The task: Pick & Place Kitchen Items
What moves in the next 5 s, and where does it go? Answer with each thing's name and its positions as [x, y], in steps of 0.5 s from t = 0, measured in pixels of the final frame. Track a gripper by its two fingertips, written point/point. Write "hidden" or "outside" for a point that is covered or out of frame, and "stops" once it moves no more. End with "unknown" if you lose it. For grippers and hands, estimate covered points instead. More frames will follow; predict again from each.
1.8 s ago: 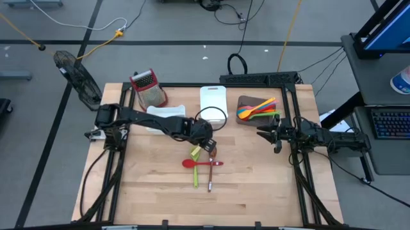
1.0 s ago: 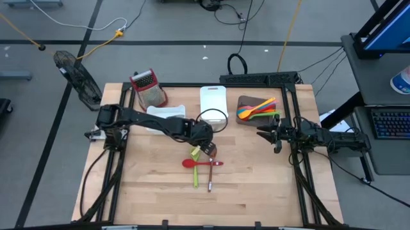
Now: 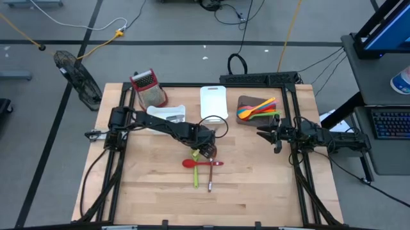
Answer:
yellow-handled knife: [202, 144] [202, 143] hidden hidden hidden [167, 119] [166, 120] stops
robot's left gripper: [199, 145]/[205, 150] [201, 145]/[203, 146] [204, 143]/[205, 144] [181, 145]/[182, 147] [169, 132]/[170, 134] [145, 128]/[146, 130] [149, 117]/[150, 120] [150, 117]/[151, 119] [152, 119]/[152, 122] [149, 116]/[151, 125] [149, 119]/[154, 128]

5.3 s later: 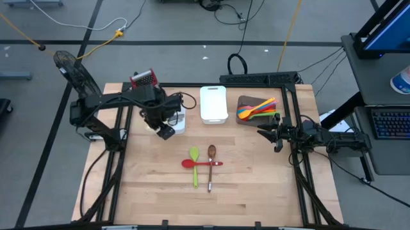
robot's left gripper: [154, 130]/[161, 137] [173, 140]/[181, 145] [192, 155]/[200, 158] [199, 153]/[207, 158] [204, 165]/[213, 167] [209, 175]/[218, 174] [208, 170]/[217, 169] [209, 178]/[218, 176] [206, 179]/[214, 177] [209, 175]/[211, 175] [212, 174]/[212, 174]

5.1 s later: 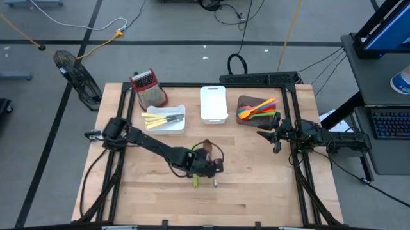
brown wooden spoon: [211, 162] [218, 144] [222, 115] [214, 104] [211, 103] [211, 105] stops
robot's left gripper: [214, 172]/[215, 172] [222, 153]/[223, 153] [227, 125]/[228, 125] [216, 113]/[217, 112] [215, 110]/[215, 109] [220, 115]/[220, 115] [218, 112]/[219, 112] [217, 112]/[220, 109] [221, 109]/[225, 103] [228, 122]/[233, 117] [229, 155]/[234, 152]

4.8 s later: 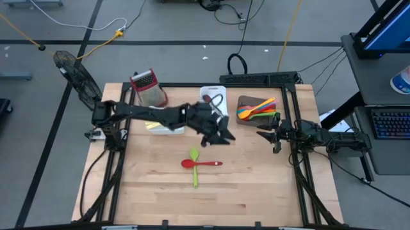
robot's left gripper: [230, 142]/[235, 138] [216, 171]/[222, 168] [205, 169]/[212, 166] [209, 166]/[215, 162] [211, 170]/[216, 164] [211, 164]/[215, 158] [211, 167]/[218, 167] [204, 159]/[209, 165] [206, 161]/[206, 169] [203, 161]/[203, 169] [204, 164]/[204, 166]

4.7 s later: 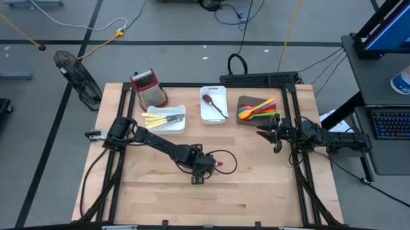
red spoon: [202, 164] [209, 154] [217, 144] [225, 134] [226, 135] [224, 135] [218, 134] [212, 131] [208, 129] [208, 131] [211, 135]
robot's left gripper: [202, 162]/[203, 169] [204, 164]/[204, 166] [213, 150]/[213, 151] [229, 132]/[229, 133] [230, 133]/[230, 134] [228, 134]/[228, 135] [219, 133]/[219, 133] [211, 129]/[211, 130] [208, 125]/[209, 126] [209, 129]/[208, 130] [212, 134]/[212, 134]
robot's right gripper: [257, 132]/[257, 128] [257, 131]/[257, 129] [257, 131]/[257, 128] [263, 122]/[262, 120] [266, 120]/[264, 118] [268, 118]/[267, 116] [264, 121]/[263, 116] [247, 118]/[249, 112] [239, 126]/[240, 121] [241, 143]/[240, 138] [236, 147]/[235, 145]

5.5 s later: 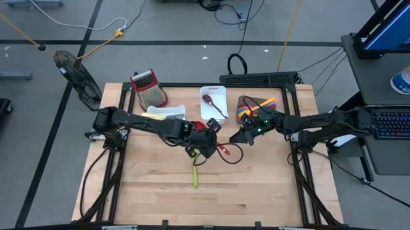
red spoon: [211, 137] [214, 137] [217, 136] [219, 135] [219, 136] [220, 136] [220, 136] [221, 133] [221, 129] [221, 123] [221, 117]
robot's left gripper: [214, 137]/[214, 137] [215, 136]/[215, 137] [219, 137]/[219, 137] [223, 134]/[222, 135] [219, 136]/[218, 136] [221, 135]/[221, 136] [220, 137]/[219, 137] [227, 126]/[224, 131] [225, 118]/[222, 125] [215, 110]/[214, 117] [194, 108]/[197, 115]
robot's right gripper: [229, 141]/[229, 140] [227, 143]/[227, 139] [228, 144]/[228, 141] [224, 147]/[225, 144] [223, 148]/[223, 145] [223, 147]/[223, 145] [223, 147]/[223, 146] [223, 146]/[223, 145] [222, 143]/[222, 143] [222, 135]/[222, 134] [223, 132]/[224, 132]

